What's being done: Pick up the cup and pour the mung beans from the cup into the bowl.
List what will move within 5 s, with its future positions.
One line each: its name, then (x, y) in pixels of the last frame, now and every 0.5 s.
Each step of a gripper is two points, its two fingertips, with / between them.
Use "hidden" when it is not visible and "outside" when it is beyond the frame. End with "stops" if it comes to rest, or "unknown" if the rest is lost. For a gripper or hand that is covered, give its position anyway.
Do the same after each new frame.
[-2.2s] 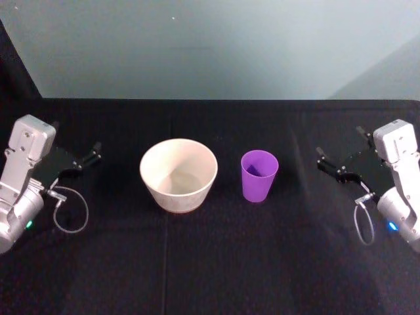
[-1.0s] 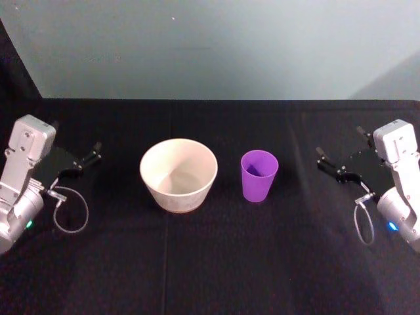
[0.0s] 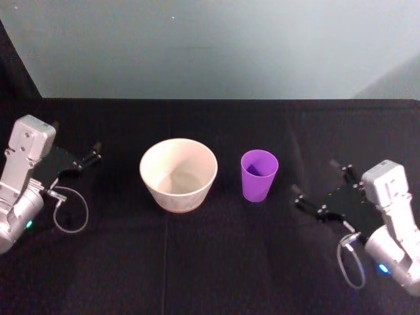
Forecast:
purple plastic cup: (259, 176) (259, 176) (259, 176) (257, 175) (256, 170) (258, 154) (261, 144) (263, 134) (264, 130) stops
robot's right gripper: (294, 191)/(329, 166) (265, 191)/(299, 169) (242, 185)/(275, 165) (232, 181)/(264, 162) (236, 176)/(260, 163) (239, 151)/(264, 137) (241, 135)/(267, 122) stops

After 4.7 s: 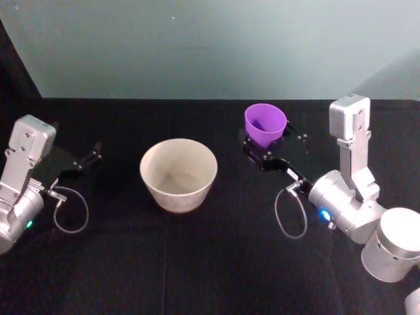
purple plastic cup: (264, 130) (264, 130) (264, 130) (264, 130) (263, 130) (262, 129) (259, 129) (242, 129) (225, 129) (211, 130) (207, 132)
robot's right gripper: (241, 135)/(267, 122) (241, 135)/(267, 122) (241, 135)/(267, 122) (241, 135)/(267, 122) (241, 135)/(267, 122) (241, 135)/(267, 122) (235, 134)/(261, 119) (218, 137)/(241, 112) (206, 142)/(222, 112) (202, 143)/(212, 112) (198, 145)/(203, 113)

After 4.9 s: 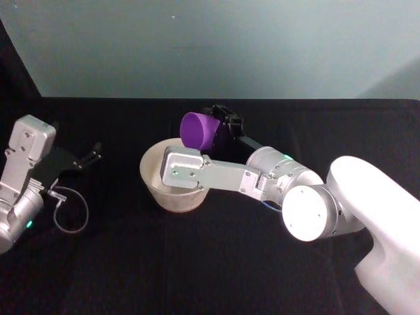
purple plastic cup: (207, 131) (205, 133) (203, 134) (201, 136) (201, 139) (201, 142) (200, 141) stops
green mung beans: hidden hidden hidden hidden (187, 154) (186, 157) (185, 160) (183, 165) (181, 172) (180, 177) (180, 180)
robot's right gripper: (199, 144)/(206, 113) (197, 145)/(199, 114) (198, 145)/(196, 115) (197, 147)/(192, 117) (198, 150)/(192, 121) (198, 153)/(191, 125) (197, 152)/(190, 124) (196, 153)/(187, 126) (196, 153)/(187, 126) stops

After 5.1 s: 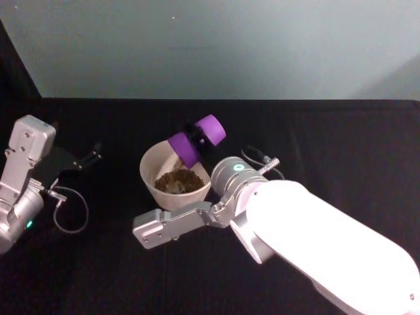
purple plastic cup: (196, 141) (196, 141) (195, 141) (208, 140) (229, 140) (250, 140) (257, 145) (255, 154) (253, 163) stops
robot's right gripper: (198, 150)/(183, 127) (199, 149)/(180, 128) (198, 149)/(180, 129) (200, 135)/(202, 105) (222, 120)/(244, 93) (235, 138)/(259, 121) (236, 158)/(257, 143) (234, 162)/(253, 149) (231, 166)/(256, 150) (236, 151)/(266, 133) (255, 129)/(290, 111)

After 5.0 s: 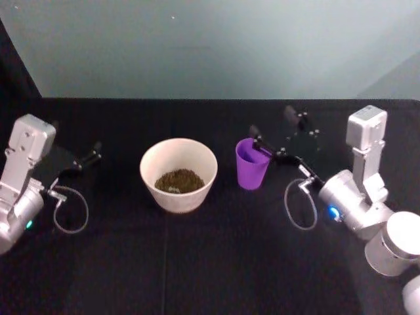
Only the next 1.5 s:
robot's right gripper: (255, 129)/(290, 111) (289, 128)/(326, 115) (289, 152)/(324, 140) (288, 152)/(324, 139)

